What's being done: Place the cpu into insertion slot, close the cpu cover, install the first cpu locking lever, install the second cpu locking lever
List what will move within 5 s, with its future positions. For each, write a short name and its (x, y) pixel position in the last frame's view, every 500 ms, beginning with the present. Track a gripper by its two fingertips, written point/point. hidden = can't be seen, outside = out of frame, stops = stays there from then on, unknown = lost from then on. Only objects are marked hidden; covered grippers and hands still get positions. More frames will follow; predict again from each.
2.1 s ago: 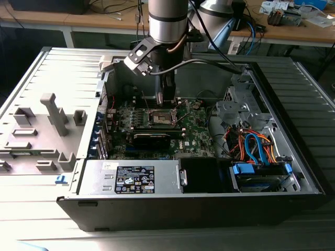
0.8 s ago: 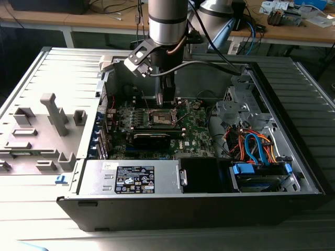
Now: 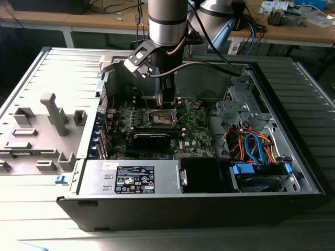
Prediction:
gripper: (166, 107)/(165, 96) (166, 107)/(165, 96) (166, 107)/(165, 96) (166, 108)/(165, 97) (165, 109)/(163, 98) (164, 109)/(163, 98) (164, 110)/(163, 99) (164, 110)/(162, 99) (163, 110)/(162, 99) (163, 112)/(162, 101) (163, 113)/(161, 102)

